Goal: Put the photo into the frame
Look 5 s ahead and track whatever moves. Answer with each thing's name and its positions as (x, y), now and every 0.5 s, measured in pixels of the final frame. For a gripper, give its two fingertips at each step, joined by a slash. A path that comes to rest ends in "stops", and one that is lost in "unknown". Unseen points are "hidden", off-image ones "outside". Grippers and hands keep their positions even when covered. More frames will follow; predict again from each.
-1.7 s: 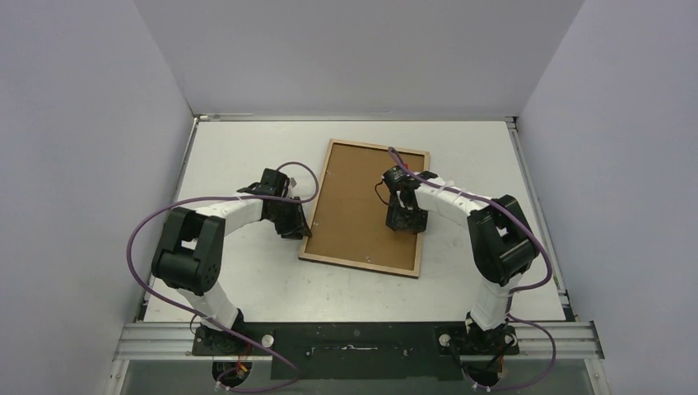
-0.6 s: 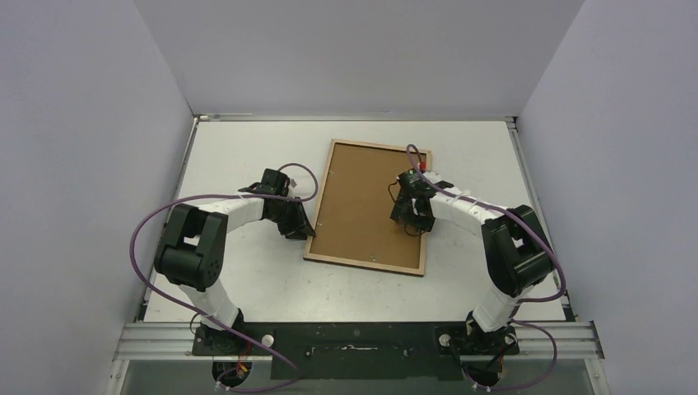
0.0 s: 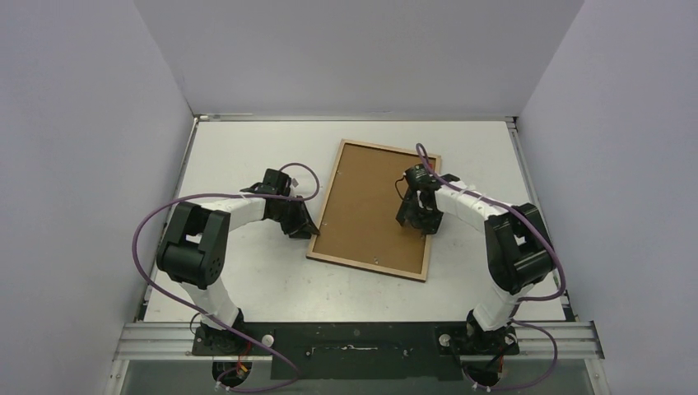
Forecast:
robot's right gripper: (404, 224)/(423, 232) (429, 223)/(447, 233) (424, 230)/(440, 240) (427, 233)/(434, 237) (427, 233)/(433, 237) (420, 211)/(442, 222) (367, 230)/(388, 232) (362, 253)/(381, 252) (357, 258)/(374, 257) (357, 263)/(372, 261) (363, 240)/(381, 238)

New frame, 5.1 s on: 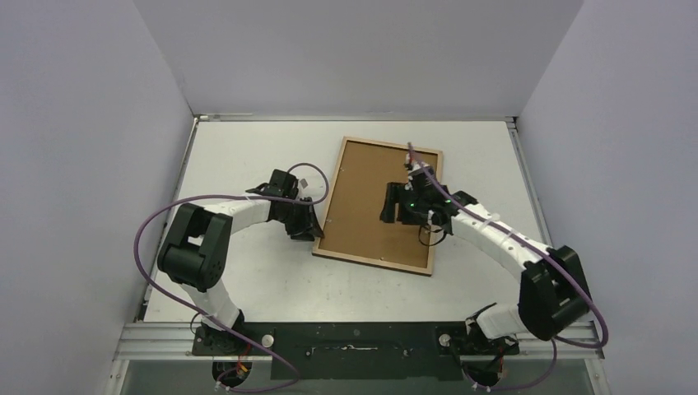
picture frame with landscape photo: (383, 201) (381, 201) (380, 202) (364, 199) (353, 196) stops
robot's left gripper: (314, 238)/(323, 235) (298, 231)/(318, 225) (289, 242)/(311, 234) (282, 253)/(303, 242) (286, 243)/(305, 230) (286, 239)/(294, 233) (289, 235)/(295, 231) (288, 235)/(294, 230) (288, 235)/(294, 230) (280, 232)/(289, 225) (263, 195)/(286, 188)
robot's right gripper: (383, 217)/(405, 219) (426, 236)/(453, 245) (409, 249)/(429, 254) (376, 255)/(392, 256) (356, 227)/(382, 226) (326, 234)/(338, 232) (316, 247)/(326, 245) (316, 249)/(325, 246) (318, 251)/(326, 247) (319, 223)/(334, 222) (324, 185)/(342, 190)

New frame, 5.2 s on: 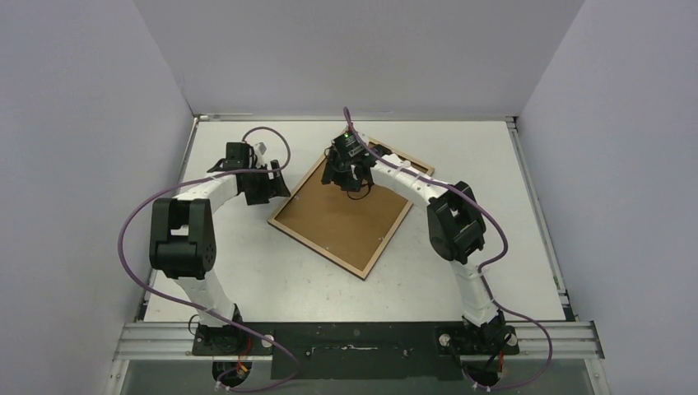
picture frame with landscape photo: (354, 196) (366, 200) (379, 203) (383, 204) (383, 204) (384, 204) (386, 205) (386, 201) (387, 196) (387, 190) (376, 191)
robot's left gripper: (269, 200)/(290, 194) (282, 212)/(297, 207) (310, 236)/(319, 233) (310, 245)/(317, 241) (304, 244)/(312, 240) (291, 241)/(301, 236) (299, 242)/(316, 235) (314, 245)/(327, 237) (327, 240)/(329, 237) (324, 221)/(328, 220) (312, 198)/(318, 198)
robot's right gripper: (324, 183)/(342, 188) (326, 188)/(345, 194) (324, 183)/(343, 187) (328, 200)/(346, 201) (321, 198)/(338, 198) (327, 203)/(336, 203) (328, 204)/(333, 204) (330, 199)/(336, 199) (329, 196)/(334, 197) (331, 175)/(351, 178) (352, 133)/(377, 143)

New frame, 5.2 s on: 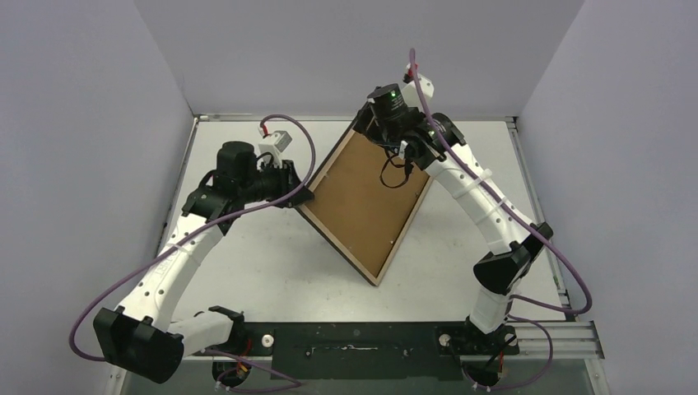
picture frame with landscape photo: (371, 191) (368, 196) (371, 200) (369, 201) (359, 194) (354, 184) (354, 186) (354, 189) (354, 195) (355, 200) (356, 202)
robot's left gripper: (307, 193)/(313, 194) (308, 181)/(314, 186) (317, 184)/(322, 192) (319, 184)/(328, 198) (313, 166)/(334, 186) (305, 166)/(331, 172) (294, 185)/(318, 183) (285, 201)/(307, 195) (278, 211)/(298, 203) (286, 204)/(304, 196) (279, 193)/(299, 185)
robot's right gripper: (362, 124)/(387, 137) (355, 128)/(381, 145) (373, 149)/(393, 166) (382, 155)/(391, 165) (374, 151)/(383, 158) (360, 146)/(368, 151) (394, 158)/(399, 162) (392, 174)/(397, 179) (394, 190)/(400, 194) (401, 194)/(414, 201) (413, 186)/(430, 195)

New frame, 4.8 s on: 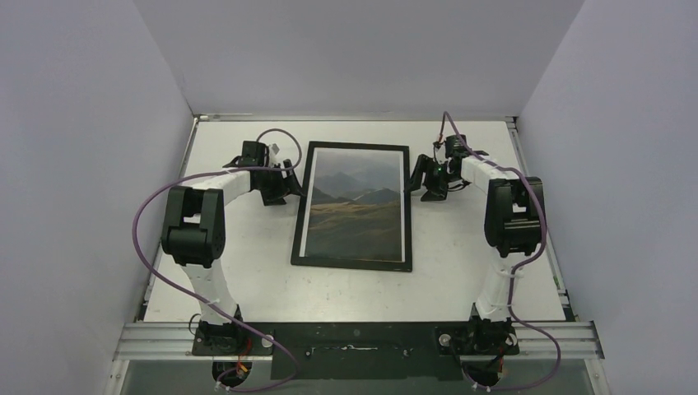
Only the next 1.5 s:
robot's left gripper: (286, 201)/(304, 193) (264, 181)/(287, 173) (211, 171)/(248, 161) (192, 189)/(232, 178)
robot's right gripper: (406, 191)/(422, 199) (434, 165)/(458, 179) (494, 165)/(526, 193) (547, 186)/(583, 222)

